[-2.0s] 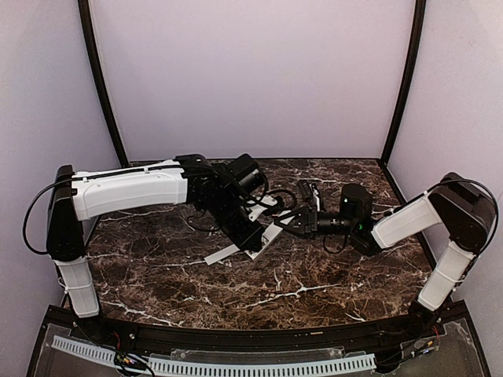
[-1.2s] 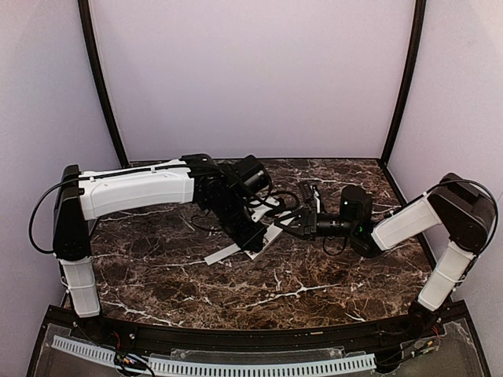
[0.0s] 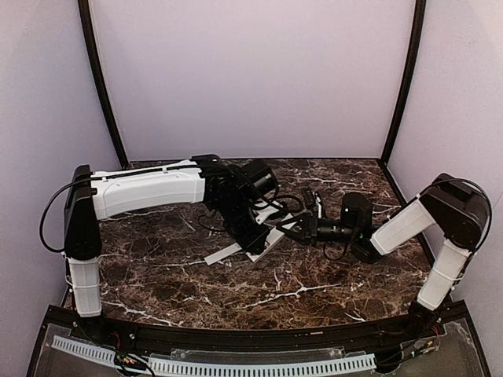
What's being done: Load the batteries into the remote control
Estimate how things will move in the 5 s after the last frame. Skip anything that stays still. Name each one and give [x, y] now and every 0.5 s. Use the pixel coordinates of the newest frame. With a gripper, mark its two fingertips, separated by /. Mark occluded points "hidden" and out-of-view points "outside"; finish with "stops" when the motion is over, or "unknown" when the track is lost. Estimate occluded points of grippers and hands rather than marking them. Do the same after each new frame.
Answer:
white remote control: [270, 237] [270, 238] [270, 238] [270, 241] [270, 244] [270, 249] [270, 252] [269, 253] [268, 256] stops
left gripper: [256, 254]/[261, 251] [257, 255]/[262, 251] [257, 254]/[262, 251] [259, 255]/[264, 251] [263, 252]/[267, 249] [265, 240]/[270, 237] [254, 239]/[259, 233] [249, 255]/[254, 249] [257, 274]/[261, 268] stops
right gripper: [276, 225]/[280, 229] [277, 225]/[281, 229] [277, 225]/[281, 229] [276, 229]/[280, 233] [276, 232]/[280, 235] [275, 236]/[279, 239] [276, 238]/[279, 242] [275, 239]/[279, 243] [274, 242]/[278, 246] stops

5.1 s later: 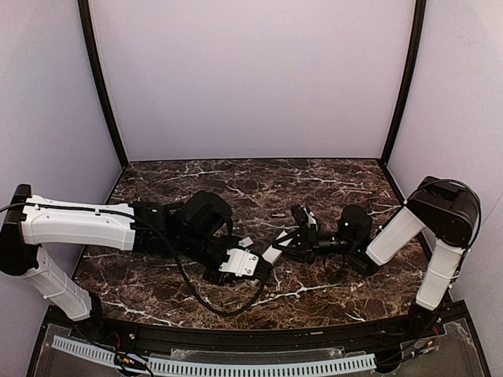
white remote control: [268, 258] [268, 258] [268, 258] [268, 259] [269, 262] [268, 263] [268, 264] stops
right gripper: [272, 244]/[276, 248] [272, 244]/[276, 248] [272, 244]/[276, 248] [272, 245]/[276, 249] [272, 247]/[276, 251] [272, 248]/[276, 252] [272, 249]/[276, 253] [271, 252]/[275, 256] stops

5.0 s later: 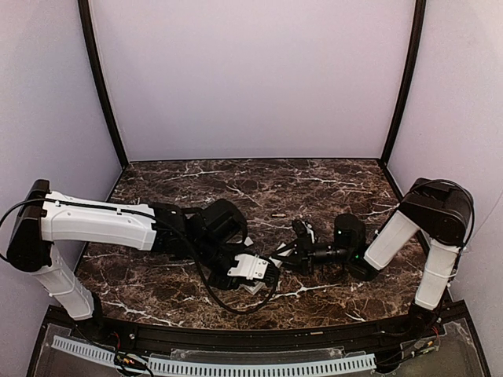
white remote control: [268, 268] [268, 267] [268, 267] [268, 268] [267, 267] [267, 268] [270, 260] [273, 241] [272, 246] stops
small battery: hidden hidden hidden hidden hidden [259, 282] [262, 274] [264, 255] [263, 259] stops
left gripper: [263, 280]/[266, 274] [262, 279]/[266, 273] [262, 279]/[266, 273] [265, 278]/[269, 273] [273, 276]/[276, 271] [268, 273]/[272, 267] [253, 252]/[255, 248] [262, 262]/[263, 255] [266, 264]/[266, 258] stops
right gripper: [271, 254]/[275, 258] [272, 254]/[276, 258] [272, 254]/[276, 258] [272, 253]/[276, 257] [272, 252]/[276, 256] [272, 253]/[276, 257] [275, 245]/[279, 249] [277, 228]/[281, 232] [275, 232]/[279, 236] stops

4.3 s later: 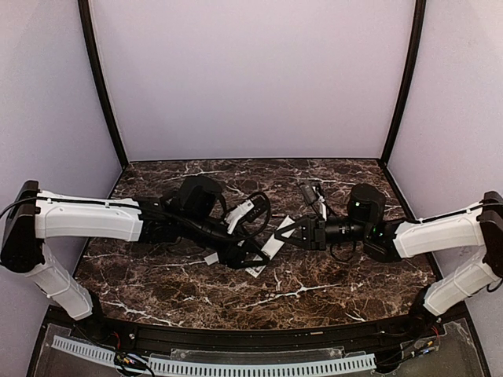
white remote control: [270, 247] [272, 246] [273, 246] [274, 246] [276, 246] [277, 246] [278, 246] [280, 245] stops
small battery: [262, 260] [263, 260] [264, 259] [266, 259] [267, 258] [268, 258] [269, 257] [271, 257] [272, 257] [273, 256] hidden
right gripper: [274, 233]/[278, 237] [275, 233]/[279, 237] [276, 233]/[280, 237] [278, 233]/[282, 237] [279, 233]/[283, 237] [280, 232]/[284, 236] [281, 232]/[285, 236] [282, 232]/[286, 236] stops

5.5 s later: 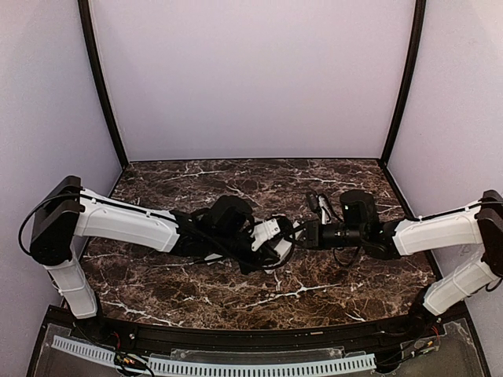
white remote control: [284, 246] [283, 241] [287, 235] [311, 219] [313, 223] [308, 231] [291, 247] [283, 258] [286, 263] [297, 269] [302, 271]
small battery: hidden hidden hidden hidden hidden hidden [272, 254] [267, 265] [265, 269] [261, 267] [259, 266]
left gripper: [276, 262]/[279, 257] [275, 264]/[278, 259] [273, 268]/[277, 265] [273, 285]/[277, 281] [272, 288]/[277, 284] [270, 277]/[275, 273] [265, 259]/[269, 256] [260, 271]/[264, 267] [259, 275]/[263, 271] [257, 272]/[261, 268] [256, 271]/[260, 267]
right gripper: [286, 232]/[290, 236] [285, 229]/[289, 233] [289, 223]/[293, 227] [315, 208]/[318, 212] [317, 211]/[321, 216] [312, 220]/[316, 224] [296, 235]/[300, 239] [286, 246]/[290, 250] [289, 251]/[293, 255] [301, 256]/[306, 260] [309, 260]/[314, 264]

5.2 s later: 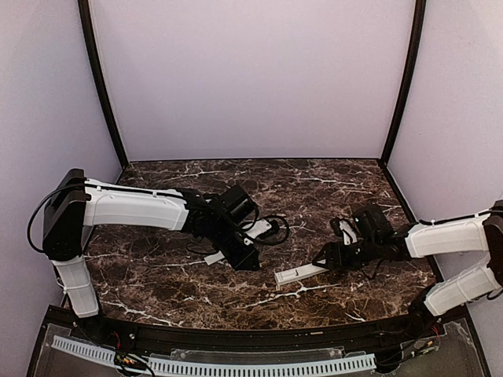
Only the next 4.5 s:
white remote control: [303, 272] [282, 278] [273, 281] [273, 281] [272, 281] [270, 283] stops
small battery: [259, 266] [257, 267] [248, 275] [248, 276] [248, 279] [248, 279] hidden hidden hidden hidden
left gripper: [256, 271]/[260, 267] [250, 272]/[254, 268] [241, 279]/[245, 275] [240, 280]/[244, 276] [240, 281]/[244, 277] [240, 282]/[244, 278] [245, 283]/[249, 279] [246, 281]/[251, 277] [245, 275]/[250, 271] [240, 272]/[244, 268]
right gripper: [312, 262]/[317, 265] [296, 273]/[300, 277] [296, 281]/[300, 285] [295, 282]/[299, 282] [289, 291]/[297, 278] [284, 291]/[291, 280] stops

